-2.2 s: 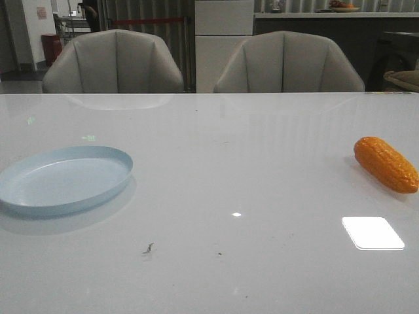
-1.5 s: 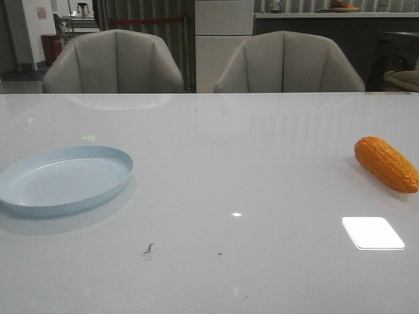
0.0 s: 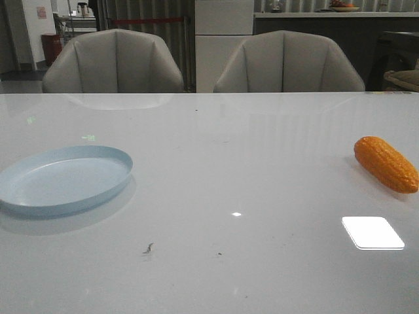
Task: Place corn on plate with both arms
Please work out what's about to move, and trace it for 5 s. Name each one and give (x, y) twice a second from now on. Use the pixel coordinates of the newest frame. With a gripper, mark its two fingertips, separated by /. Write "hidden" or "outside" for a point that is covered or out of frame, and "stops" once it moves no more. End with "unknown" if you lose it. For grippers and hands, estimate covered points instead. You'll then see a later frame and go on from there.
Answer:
light blue plate: (64, 180) (64, 180) (64, 180) (64, 180) (64, 180) (64, 180) (64, 180) (64, 180) (90, 165) (134, 141) (178, 117)
robot's left gripper: outside outside outside outside outside outside outside/(19, 164) outside/(16, 167) outside/(14, 184) (32, 134)/(40, 131) (116, 119)/(123, 115)

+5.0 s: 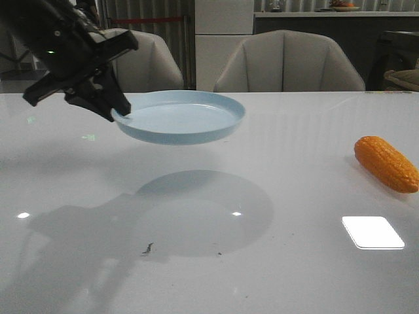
light blue plate: (179, 116) (205, 150) (211, 177) (210, 181) stops
orange corn cob: (386, 164) (386, 164) (386, 164) (386, 164) (386, 164) (386, 164) (387, 164) (391, 164) (363, 147) (285, 105) (241, 120)
robot's left gripper: (118, 119)/(125, 115) (149, 129)/(156, 126) (151, 177)/(162, 173) (153, 121)/(174, 115) outside outside outside stops
robot's right gripper: outside outside outside outside outside outside (388, 125)/outside (372, 161)/(412, 164) (369, 156)/(402, 157) (271, 79)/(298, 76) (191, 160)/(219, 153)

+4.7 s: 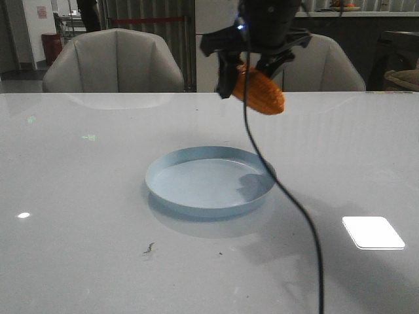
orange corn cob: (255, 88) (232, 140) (218, 171) stops
robot's right gripper: (224, 98)/(251, 95) (192, 176)/(219, 168) (189, 175)/(220, 166) (225, 59)/(258, 57) outside outside outside stops

